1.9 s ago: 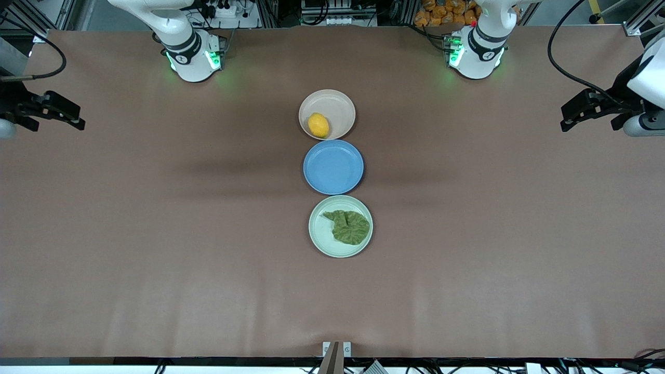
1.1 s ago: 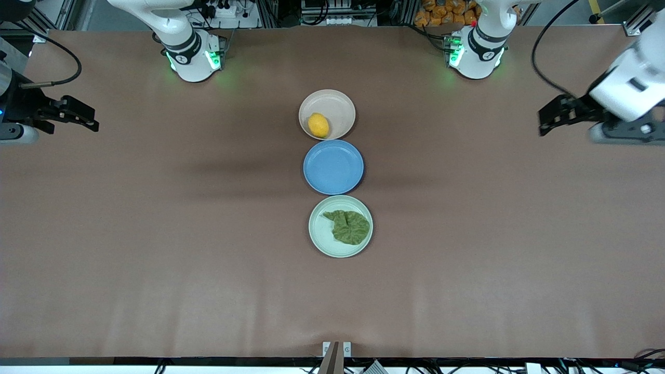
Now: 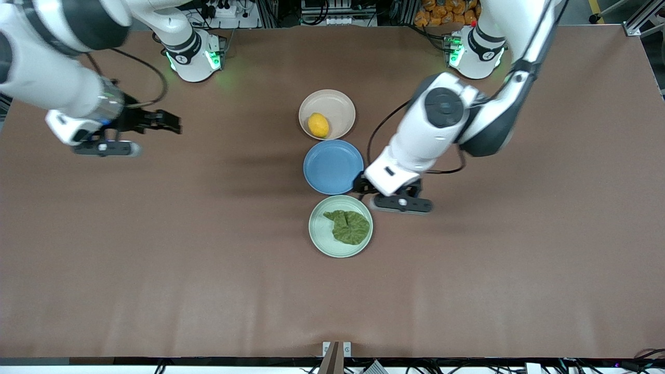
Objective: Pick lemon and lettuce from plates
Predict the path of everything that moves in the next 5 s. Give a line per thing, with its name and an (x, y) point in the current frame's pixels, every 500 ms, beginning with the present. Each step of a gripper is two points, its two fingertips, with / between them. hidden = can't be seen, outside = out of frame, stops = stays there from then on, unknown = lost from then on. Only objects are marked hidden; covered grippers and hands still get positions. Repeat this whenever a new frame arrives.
yellow lemon: (319, 125) (319, 125) (319, 125) (319, 125) (319, 125) (319, 125) (319, 126) (319, 126) (313, 134) (299, 151) (275, 168)
green lettuce leaf: (348, 226) (348, 226) (348, 226) (348, 226) (348, 227) (348, 229) (350, 230) (355, 230) (376, 231) (426, 233) (454, 233)
robot's left gripper: (360, 198)/(393, 201) (330, 212)/(361, 217) (324, 221)/(352, 228) (326, 224)/(353, 231) (331, 226)/(357, 232) (339, 231)/(350, 234) (346, 236)/(347, 236) (353, 233)/(354, 233) (356, 235)/(357, 235) (416, 237)/(417, 237) (466, 244)/(467, 244)
robot's right gripper: (147, 130)/(181, 130) (226, 119)/(257, 123) (255, 104)/(284, 107) (273, 111)/(301, 111) (299, 120)/(325, 118) (304, 122)/(329, 121) (304, 124)/(329, 122) (309, 125)/(328, 125) (308, 130)/(328, 130) (295, 143)/(315, 144) (261, 168)/(281, 172)

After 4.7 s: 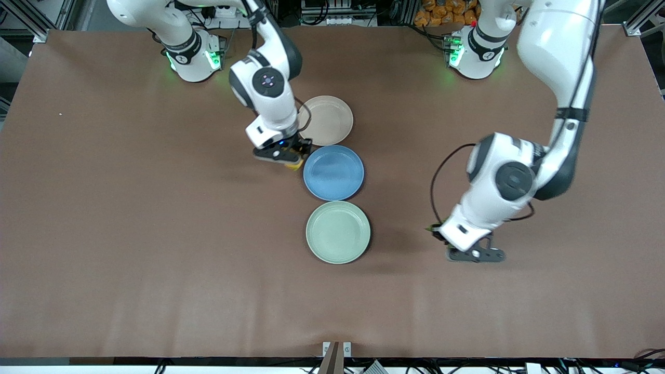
yellow lemon: (293, 158) (260, 176) (227, 193) (191, 201) (166, 209) stops
green lettuce leaf: (448, 234) (458, 233) (467, 232) (460, 231) stops
robot's left gripper: (445, 242)/(446, 242) (467, 242)/(468, 242) (464, 241)/(468, 241) (460, 245)/(485, 245) (496, 245)/(527, 245) (523, 232)/(560, 233) (555, 194)/(599, 194) (571, 157)/(619, 157) (563, 136)/(610, 136) (562, 137)/(608, 137) (551, 136)/(596, 137)
robot's right gripper: (282, 153)/(303, 156) (250, 173)/(270, 179) (214, 189)/(235, 193) (171, 199)/(192, 201) (152, 209)/(173, 208) (147, 214)/(171, 212) (145, 218)/(172, 216) (147, 211)/(174, 206) (151, 190)/(176, 184) (151, 187)/(176, 179) (150, 182)/(177, 176)

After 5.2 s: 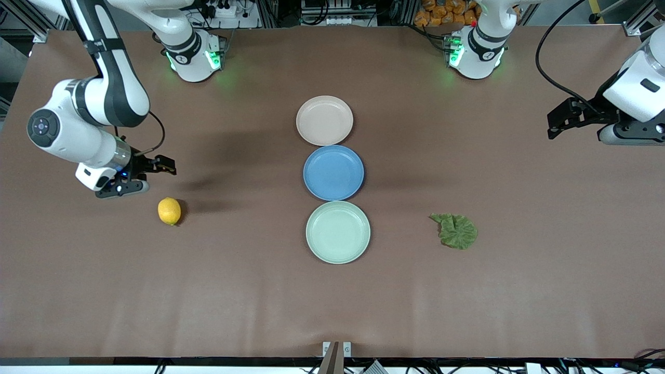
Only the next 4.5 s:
robot's right gripper: (146, 178)/(174, 172) (104, 177)/(138, 173) (63, 166)/(102, 166) (41, 153)/(82, 153) (41, 150)/(82, 150) (41, 150)/(82, 150) (44, 151)/(86, 150) (45, 153)/(86, 152) stops

